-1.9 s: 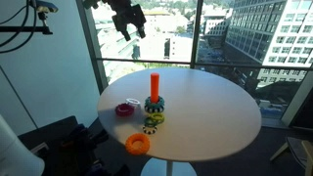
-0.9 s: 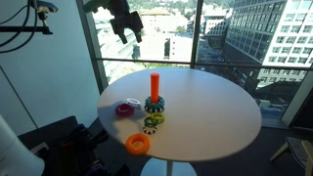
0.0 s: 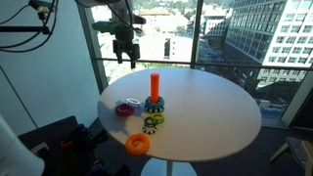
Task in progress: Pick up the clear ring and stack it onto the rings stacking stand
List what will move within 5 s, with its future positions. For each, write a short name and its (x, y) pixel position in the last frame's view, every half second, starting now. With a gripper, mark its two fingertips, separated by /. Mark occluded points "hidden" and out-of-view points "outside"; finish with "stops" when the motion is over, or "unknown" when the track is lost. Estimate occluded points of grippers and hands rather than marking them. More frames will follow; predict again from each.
clear ring: (133, 102) (133, 102) (133, 102) (133, 102) (133, 102) (133, 101) (132, 101) (131, 101) (130, 102) (130, 100) (131, 95)
gripper: (133, 68)/(121, 64) (133, 79)/(121, 74) (135, 87)/(123, 81) (134, 96)/(123, 90) (135, 102)/(124, 96) (135, 102)/(124, 97) (134, 101)/(123, 95) (131, 101)/(121, 96) (130, 103)/(121, 99) (128, 102)/(124, 100) (129, 98)/(126, 96)

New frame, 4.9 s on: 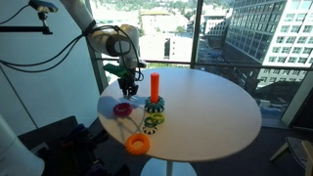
clear ring: (130, 97) (135, 89) (142, 75) (148, 64) (153, 60) (154, 64) (155, 68) (155, 71) stops
gripper: (128, 100)/(125, 98) (132, 90)/(129, 88) (138, 76)/(135, 75) (147, 63)/(144, 62) (153, 60)/(149, 59) (155, 65)/(151, 63) (153, 69)/(149, 68) (152, 72)/(149, 70) stops

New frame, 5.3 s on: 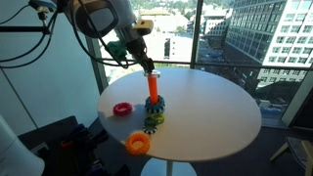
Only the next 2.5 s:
clear ring: (152, 74) (152, 85) (153, 97) stops
gripper: (150, 75)/(147, 73) (151, 76)/(144, 71) (145, 80)/(137, 72) (134, 79)/(126, 71) (129, 68)/(120, 61) (127, 52)/(118, 49)

